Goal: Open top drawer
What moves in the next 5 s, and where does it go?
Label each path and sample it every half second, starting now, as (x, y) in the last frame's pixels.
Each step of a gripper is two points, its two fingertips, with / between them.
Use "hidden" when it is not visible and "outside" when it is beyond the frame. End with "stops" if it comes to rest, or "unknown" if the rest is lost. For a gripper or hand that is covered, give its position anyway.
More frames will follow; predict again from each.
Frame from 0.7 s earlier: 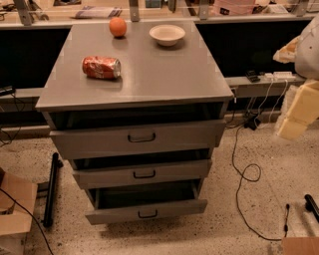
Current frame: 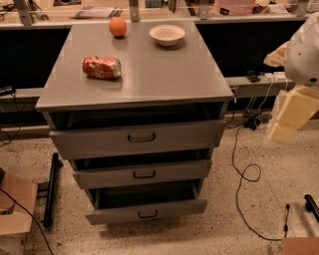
gray top drawer: (138, 131) (138, 131) (138, 131) (138, 131) (138, 131) (138, 131) (138, 131) (138, 132) (138, 139) (138, 143) (138, 140)
robot gripper: (265, 61)/(270, 143) (249, 76)/(252, 151) (232, 88)/(235, 159) (216, 99)/(217, 167) (203, 106)/(201, 168) (190, 111)/(187, 166) (178, 117)/(172, 164) (171, 120)/(167, 155) (169, 132)/(168, 152) (167, 140)/(168, 151) (168, 127)/(168, 157)

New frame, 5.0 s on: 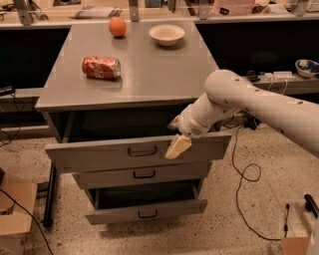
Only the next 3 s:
gray top drawer: (138, 140) (138, 140) (138, 143) (139, 147) (139, 152) stops
robot gripper: (168, 127)/(168, 157) (171, 123)/(176, 166) (175, 130)/(181, 169) (178, 141)/(184, 169) (181, 153)/(187, 169) (184, 153)/(191, 178) (191, 149)/(201, 198)

